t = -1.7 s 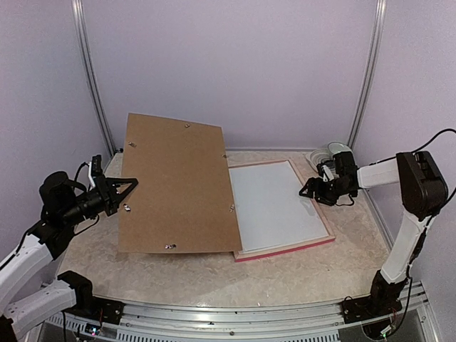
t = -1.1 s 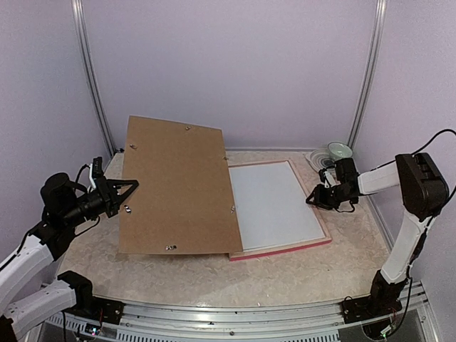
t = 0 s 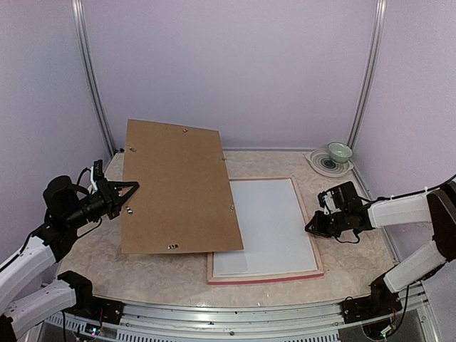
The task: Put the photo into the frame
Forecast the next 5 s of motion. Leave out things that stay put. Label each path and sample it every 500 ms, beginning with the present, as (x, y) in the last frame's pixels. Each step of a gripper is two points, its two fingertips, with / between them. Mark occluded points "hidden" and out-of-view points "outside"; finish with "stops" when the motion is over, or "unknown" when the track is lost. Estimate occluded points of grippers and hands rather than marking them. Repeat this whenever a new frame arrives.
brown backing board: (178, 190) (192, 202) (205, 213) (218, 216) (230, 219) (242, 223) (244, 227) (245, 229) (247, 229) (248, 226) (249, 225)
robot's left gripper: (137, 184)/(137, 184) (139, 189)/(139, 188) (165, 205)/(165, 205) (183, 211)/(183, 210) (200, 217)/(200, 216) (202, 217)/(202, 216) (204, 220)/(204, 220) (205, 222)/(205, 222) (209, 222)/(209, 222) (213, 218)/(213, 218) (214, 220)/(214, 219)
robot's right gripper: (306, 228)/(310, 229) (306, 209)/(323, 215) (307, 182)/(324, 186) (295, 186)/(312, 188) (291, 193)/(309, 192) (292, 199)/(312, 196) (292, 194)/(313, 191) (290, 192)/(312, 189) (300, 189)/(319, 191) (305, 195)/(323, 199) (306, 197)/(323, 201)

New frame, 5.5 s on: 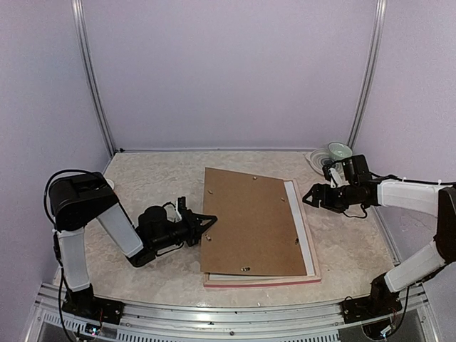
brown backing board: (249, 224) (252, 224) (253, 224) (255, 224) (257, 225) (258, 225) stops
robot's left gripper: (215, 219)/(216, 219) (219, 218)/(219, 217) (221, 217)/(221, 217) (222, 218)/(222, 218) (225, 219)/(225, 218) (227, 219)/(228, 217) (223, 228)/(227, 224) (224, 228)/(232, 222) (223, 229)/(233, 224) (220, 225)/(236, 220) (214, 226)/(234, 221)
robot's right gripper: (304, 199)/(321, 204) (301, 203)/(317, 209) (299, 204)/(315, 209) (298, 203)/(314, 209) (297, 207)/(312, 213) (296, 211)/(311, 218) stops

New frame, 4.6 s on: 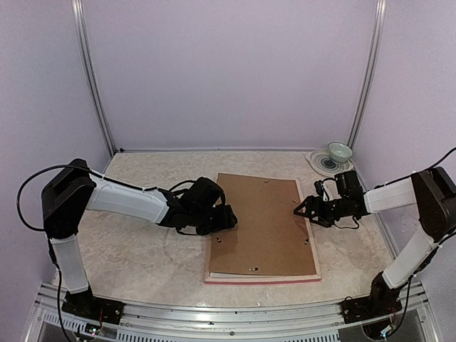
robot's left gripper: (218, 226)/(236, 221) (213, 226)/(234, 221) (208, 220)/(233, 215) (197, 205)/(225, 200) (186, 201)/(215, 199) (175, 194)/(202, 191) (183, 200)/(210, 197) (189, 230)/(216, 231) (195, 241)/(218, 242) (196, 246)/(217, 247) (197, 246)/(218, 247)
robot's right gripper: (294, 212)/(308, 219) (294, 212)/(308, 219) (295, 213)/(309, 220) (306, 191)/(327, 194) (318, 187)/(342, 190) (318, 199)/(343, 201) (300, 209)/(323, 210) (297, 216)/(320, 215) (298, 222)/(321, 220) stops

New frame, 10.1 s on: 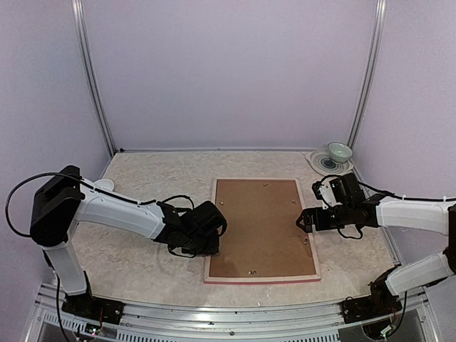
robot's left gripper: (207, 247)/(214, 247) (207, 247)/(212, 246) (201, 246)/(212, 245) (198, 242)/(212, 243) (204, 244)/(214, 245) (206, 242)/(211, 243) (201, 240)/(208, 241) (191, 240)/(207, 241) stops
robot's right gripper: (297, 223)/(319, 220) (297, 223)/(319, 220) (297, 223)/(319, 220) (297, 223)/(319, 220) (297, 223)/(319, 220) (296, 223)/(319, 220) (296, 223)/(318, 221) (298, 232)/(319, 231) (299, 238)/(318, 236) stops

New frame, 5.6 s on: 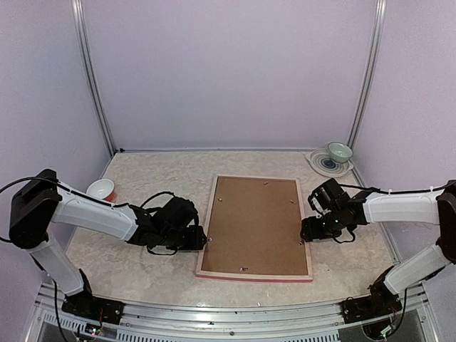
robot's left gripper: (191, 241)/(206, 240) (191, 241)/(206, 240) (189, 241)/(203, 240) (187, 242)/(201, 241) (184, 237)/(199, 235) (184, 228)/(199, 226) (187, 234)/(202, 233) (189, 236)/(204, 236) stops
robot's right gripper: (301, 235)/(319, 233) (295, 238)/(309, 235) (300, 239)/(308, 237) (302, 240)/(306, 239) (298, 239)/(312, 237) (296, 240)/(313, 237) (296, 242)/(313, 239) (297, 242)/(310, 240) (299, 241)/(311, 239) (300, 244)/(310, 242) (300, 243)/(307, 242)

